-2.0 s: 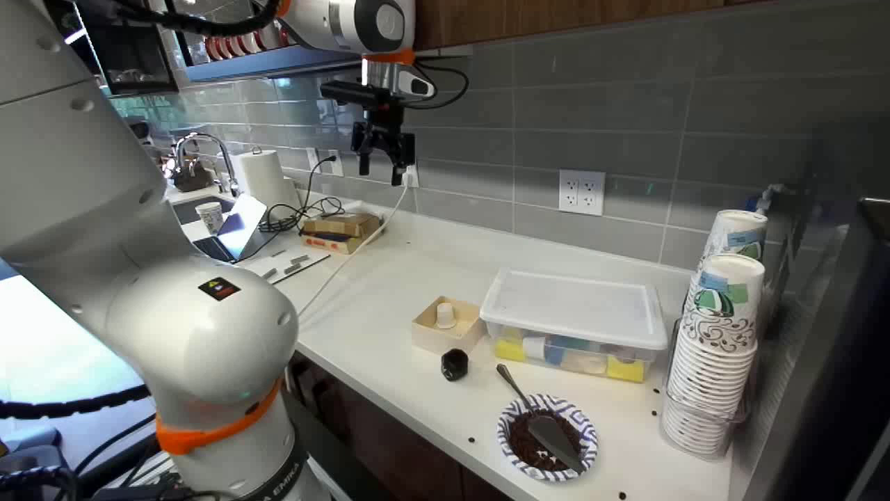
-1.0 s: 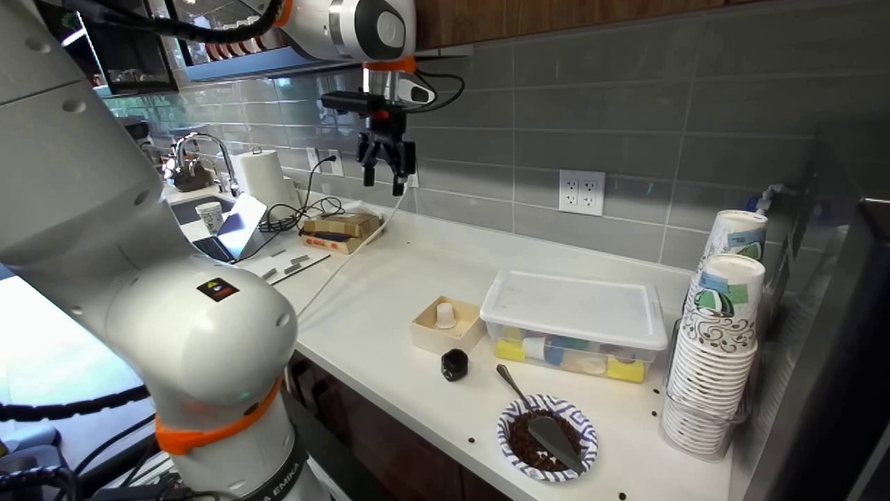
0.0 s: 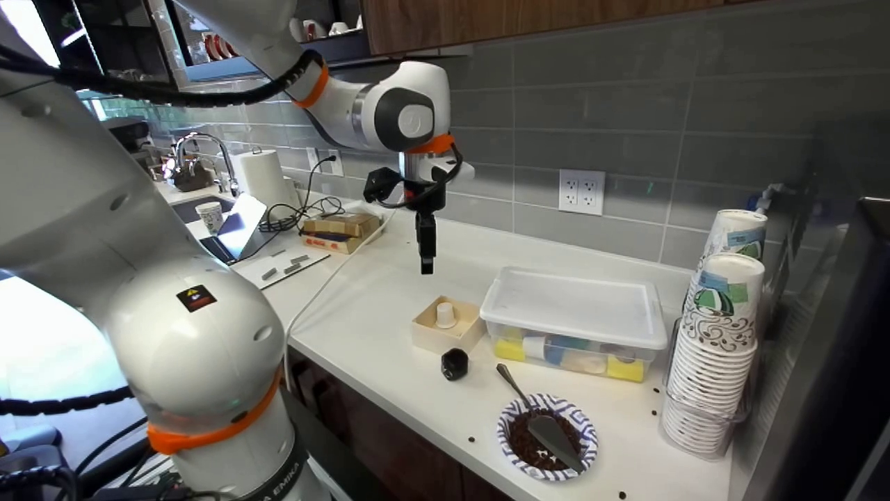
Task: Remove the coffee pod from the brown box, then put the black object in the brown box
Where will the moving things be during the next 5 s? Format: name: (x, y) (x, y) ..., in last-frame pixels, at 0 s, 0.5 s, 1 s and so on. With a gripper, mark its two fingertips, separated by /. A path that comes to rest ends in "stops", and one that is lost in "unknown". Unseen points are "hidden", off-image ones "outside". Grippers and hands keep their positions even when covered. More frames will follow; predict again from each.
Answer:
gripper: (429, 273)/(425, 255) (439, 297)/(439, 274) (439, 313)/(440, 289) (443, 317)/(444, 293) (445, 323)/(447, 300) (443, 325)/(446, 302) (440, 326)/(444, 303) (442, 324)/(446, 301) (445, 324)/(450, 301) (441, 327)/(446, 304) (442, 330)/(446, 311)

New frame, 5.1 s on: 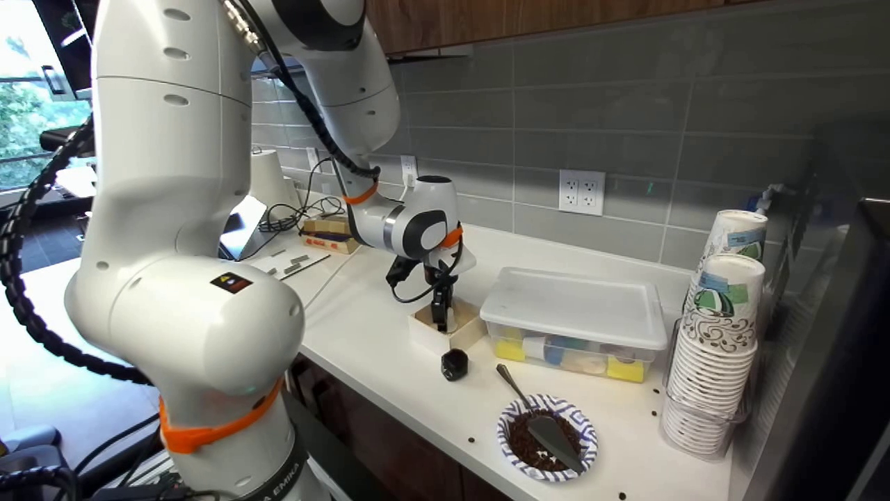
white coffee pod: (446, 316) (448, 316) (452, 309) (457, 301) (455, 296) (459, 324) (474, 340) (489, 355) (505, 370) (502, 375) (501, 377)
gripper: (443, 330)/(447, 313) (449, 328)/(451, 317) (453, 325)/(455, 315) (462, 305)/(463, 295) (459, 299)/(461, 292) (461, 324)/(466, 315) (493, 340)/(499, 327) (509, 372)/(516, 358) (511, 384)/(524, 359) (513, 369)/(528, 335) (488, 350)/(500, 316)

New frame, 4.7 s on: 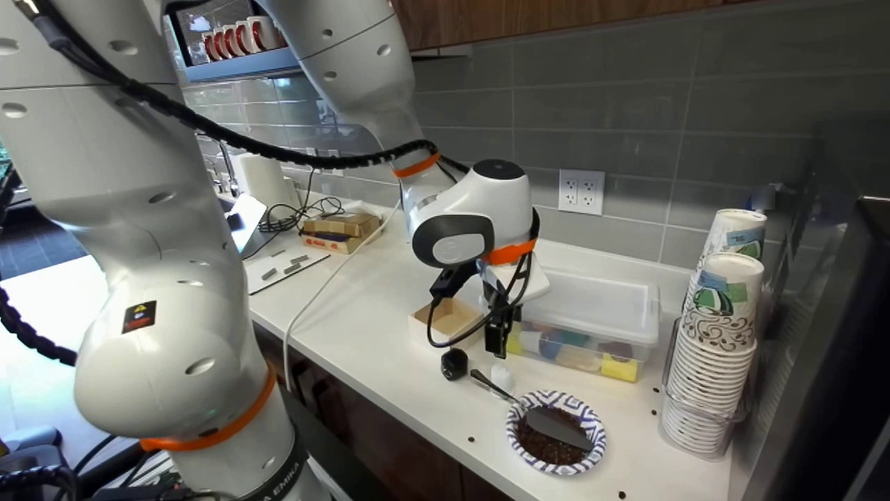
black faceted object: (455, 365) (455, 365) (455, 365) (455, 365) (455, 365) (455, 363) (472, 366) (471, 360) (449, 327) (441, 302) (434, 281)
gripper: (501, 356)/(515, 322) (476, 350)/(488, 317) (457, 349)/(466, 317) (452, 372)/(461, 341) (453, 390)/(459, 366) (457, 378)/(459, 364) (474, 380)/(475, 367) (475, 377)/(476, 364) (452, 344)/(454, 334) (439, 311)/(442, 301) (438, 297)/(441, 286)

